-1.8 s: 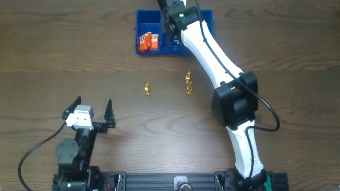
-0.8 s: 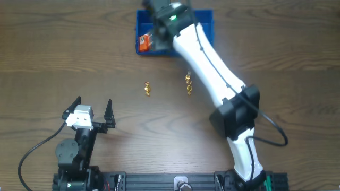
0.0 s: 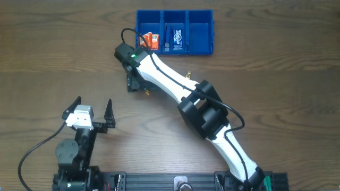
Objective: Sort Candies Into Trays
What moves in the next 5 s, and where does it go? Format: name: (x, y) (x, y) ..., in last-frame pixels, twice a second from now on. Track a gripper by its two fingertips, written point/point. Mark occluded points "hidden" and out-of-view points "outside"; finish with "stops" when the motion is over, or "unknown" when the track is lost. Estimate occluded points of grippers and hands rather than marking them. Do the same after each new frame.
robot's right gripper: (137, 86)/(160, 84) (139, 86)/(158, 86) (146, 86)/(150, 86) (147, 85)/(150, 85) (184, 16)/(189, 16) (208, 11)/(212, 12) (203, 12)/(207, 13) (189, 12)/(215, 16) (181, 49)/(209, 49) (177, 86)/(201, 87) (179, 88)/(201, 89)

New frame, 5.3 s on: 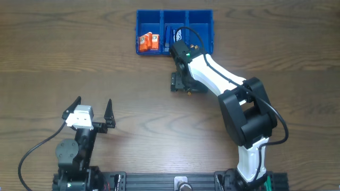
gold wrapped candy: (189, 88) (189, 88) (189, 88) (189, 88) (189, 88) (189, 81) hidden hidden hidden hidden (200, 43)
robot's right gripper: (178, 86)/(199, 87) (180, 84)/(196, 85) (182, 82)/(195, 83) (184, 84)/(195, 85) (187, 85)/(192, 85) (189, 85)/(192, 86) (196, 20)/(201, 21) (198, 23)/(202, 23) (188, 23)/(213, 24) (189, 51)/(215, 50) (177, 70)/(201, 71)

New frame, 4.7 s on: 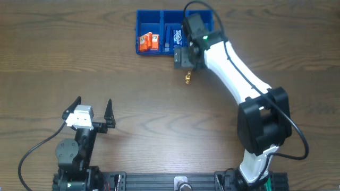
gold wrapped candy: (188, 77) (188, 77) (188, 77) hidden hidden hidden hidden hidden hidden (192, 46) (192, 46)
robot's right gripper: (179, 59)/(204, 60) (177, 72)/(200, 73) (177, 74)/(199, 75) (182, 75)/(195, 76) (185, 75)/(192, 76) (186, 75)/(190, 75) (189, 42)/(194, 43) (197, 9)/(202, 9) (198, 18)/(203, 18) (189, 21)/(215, 20) (222, 10)/(253, 12)

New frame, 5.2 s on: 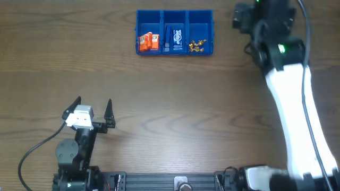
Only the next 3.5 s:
robot's right gripper: (247, 2)/(282, 7) (254, 51)/(289, 58) (253, 82)/(286, 86) (243, 93)/(272, 96) (248, 93)/(277, 98) stops

